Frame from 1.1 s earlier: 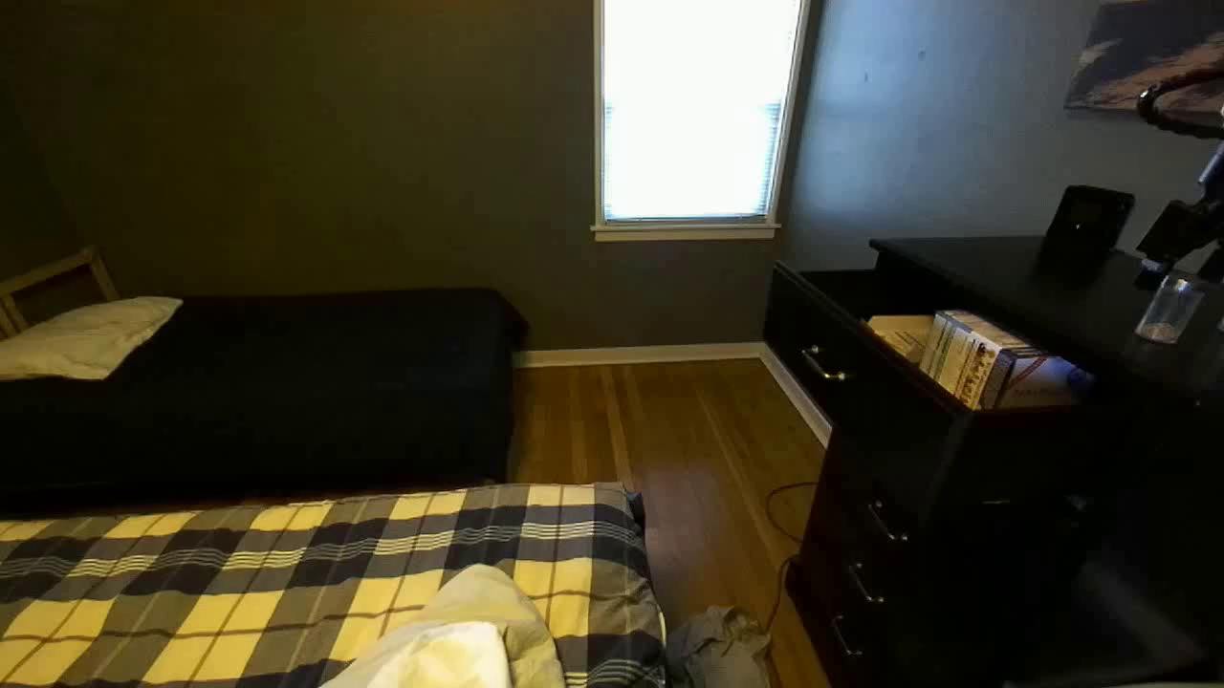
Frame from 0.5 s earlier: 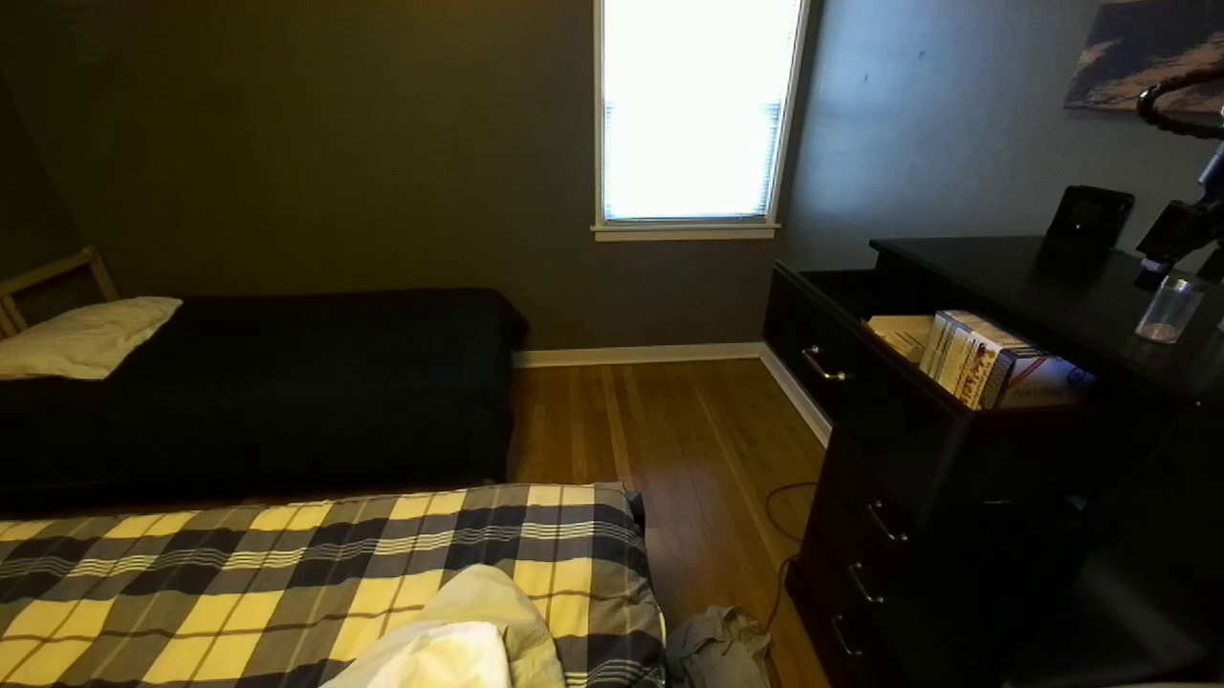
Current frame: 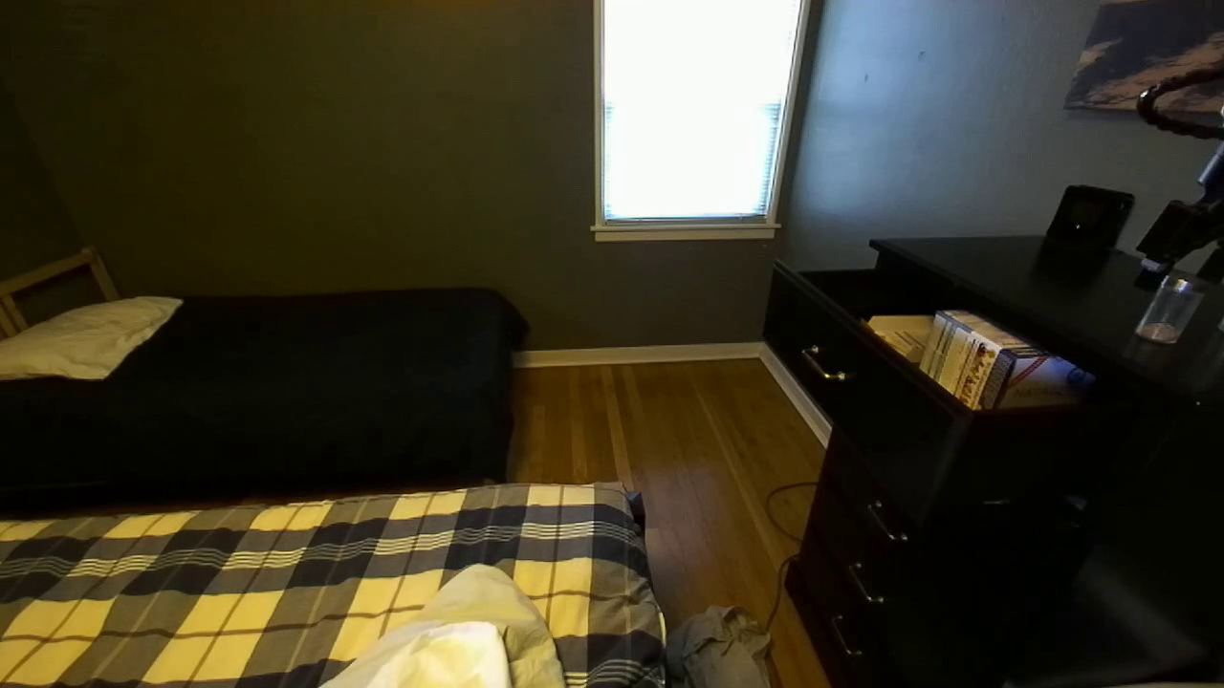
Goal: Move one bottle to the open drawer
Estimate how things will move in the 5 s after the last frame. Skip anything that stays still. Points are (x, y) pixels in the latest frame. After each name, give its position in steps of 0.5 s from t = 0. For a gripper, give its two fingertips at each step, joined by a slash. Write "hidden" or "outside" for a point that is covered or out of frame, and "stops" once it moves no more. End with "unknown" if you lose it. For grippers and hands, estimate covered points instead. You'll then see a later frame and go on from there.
small clear plastic bottle: (1171, 308) (1171, 308) (1171, 308) (1171, 308) (1171, 308) (1171, 308) (1171, 308) (1167, 304) (1125, 254) (1054, 227) (1008, 227)
gripper: (1206, 279)/(1148, 289) (1206, 279)/(1148, 289) (1208, 283)/(1128, 282) outside/(1138, 276) (1221, 293)/(1135, 276) (1213, 293)/(1143, 276) (1210, 298)/(1152, 283) (1202, 296)/(1160, 284) (1163, 244)/(1121, 234) (1071, 212)/(1034, 203) (1041, 217)/(1007, 209)

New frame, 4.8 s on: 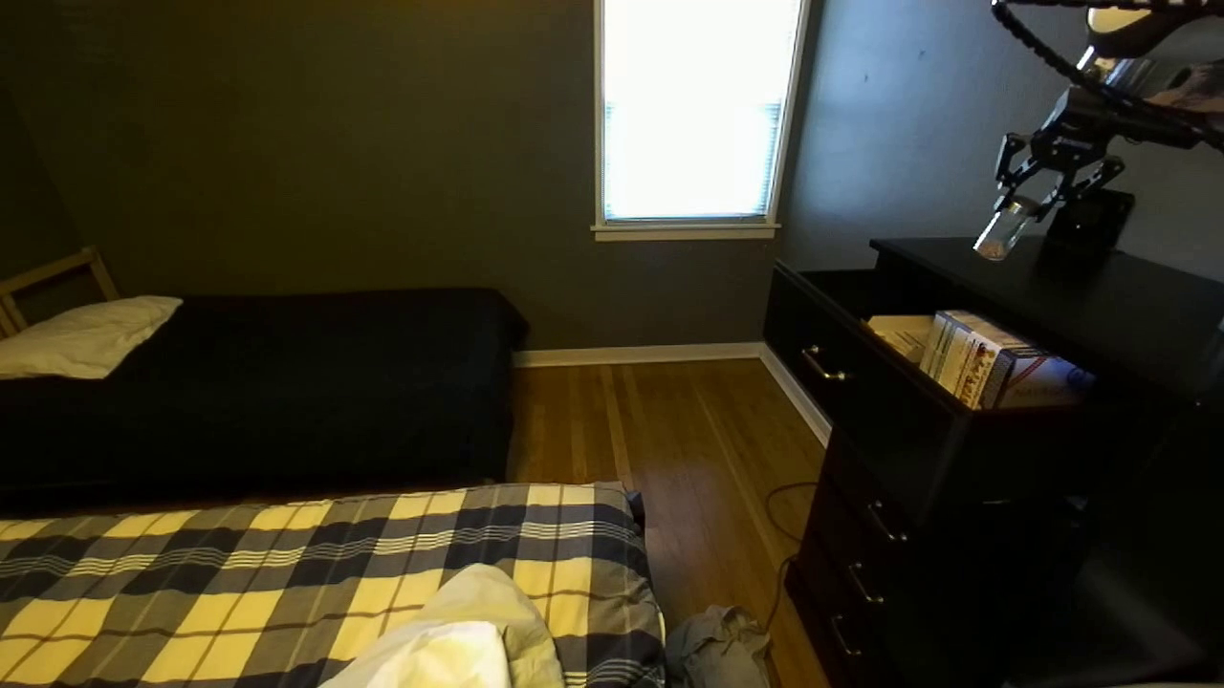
small clear plastic bottle: (1006, 227) (1005, 226) (937, 232) (886, 257) (864, 284) (857, 304) (859, 308) (855, 320) (853, 327) hidden hidden
gripper: (1036, 220)/(1002, 211) (1041, 217)/(1007, 209) (970, 219)/(940, 215) (903, 247)/(878, 247) (878, 278)/(854, 279) (873, 298)/(850, 299) (874, 300)/(851, 302) (871, 309)/(849, 311) (865, 322)/(844, 325) (870, 321)/(840, 325) (907, 313)/(862, 316)

